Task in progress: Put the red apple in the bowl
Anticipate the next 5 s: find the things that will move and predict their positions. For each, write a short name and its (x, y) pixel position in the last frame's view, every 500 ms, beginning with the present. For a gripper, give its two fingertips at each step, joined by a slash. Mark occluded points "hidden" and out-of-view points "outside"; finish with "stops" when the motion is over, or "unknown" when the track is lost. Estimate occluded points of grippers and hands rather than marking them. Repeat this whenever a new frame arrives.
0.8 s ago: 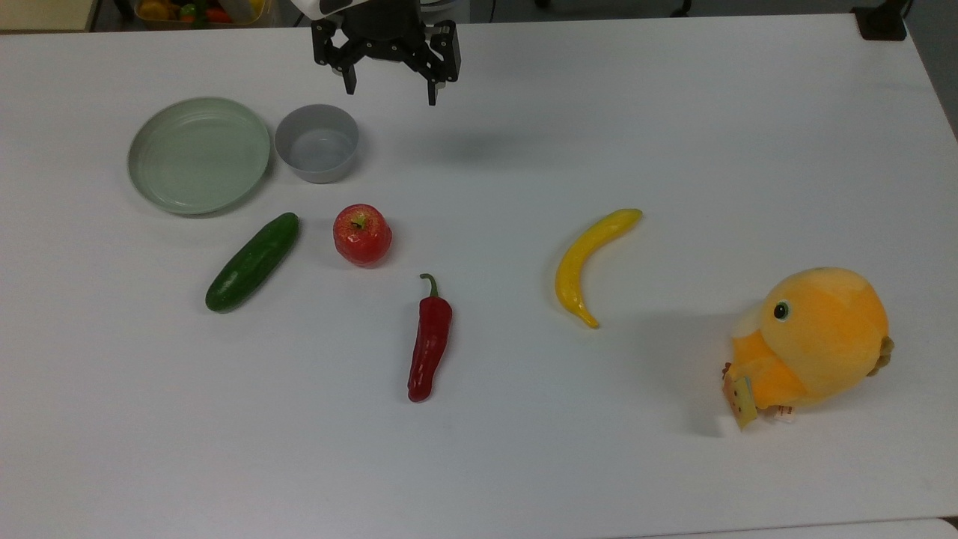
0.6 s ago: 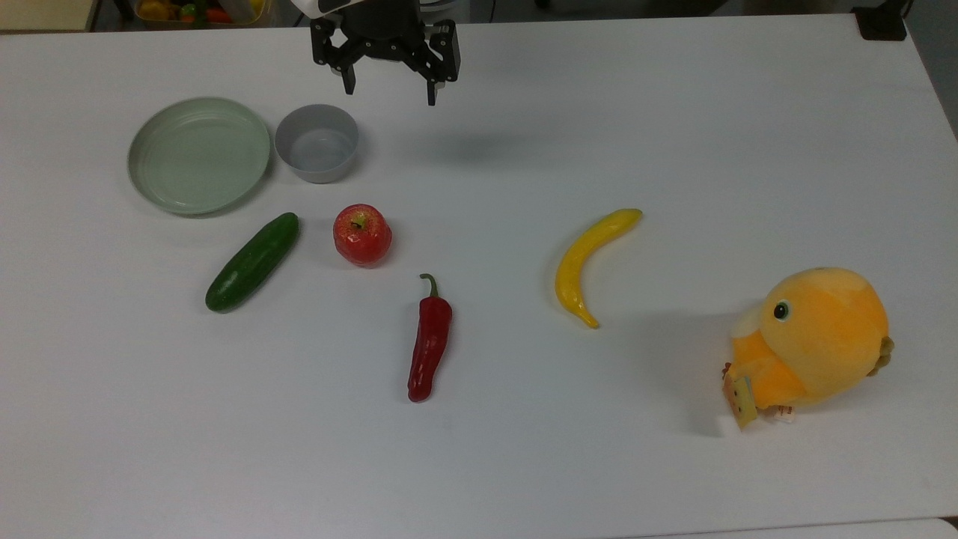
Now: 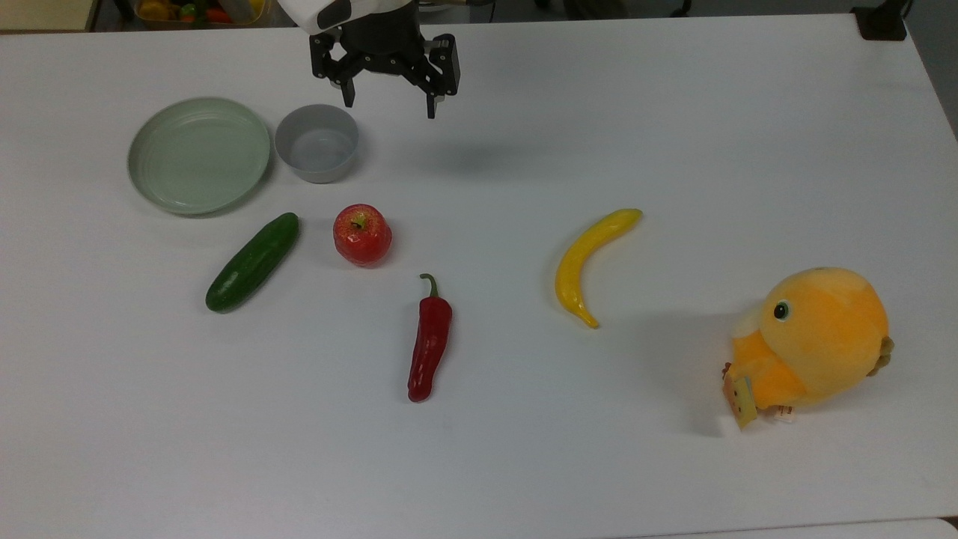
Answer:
red apple: (362, 235) (362, 235) (362, 235) (362, 235) (362, 235) (361, 235) (354, 236) (334, 192) (326, 122) stops
gripper: (353, 101)/(428, 111) (355, 108)/(430, 119) (336, 138)/(410, 150) (325, 183)/(394, 196) (323, 209)/(389, 221) (322, 220)/(386, 232) (327, 226)/(375, 234) (304, 194)/(356, 203) (297, 104)/(348, 107) (298, 106)/(345, 106) (298, 114)/(345, 113)

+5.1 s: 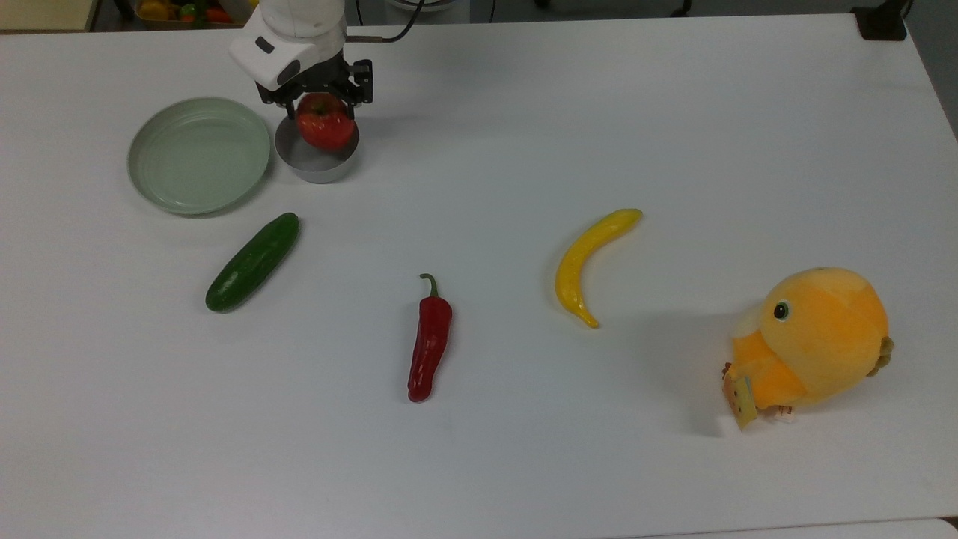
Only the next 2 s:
gripper: (295, 112)/(348, 112) (285, 111)/(350, 112) (297, 104)/(365, 121) (381, 96)/(453, 108) (397, 93)/(470, 99)

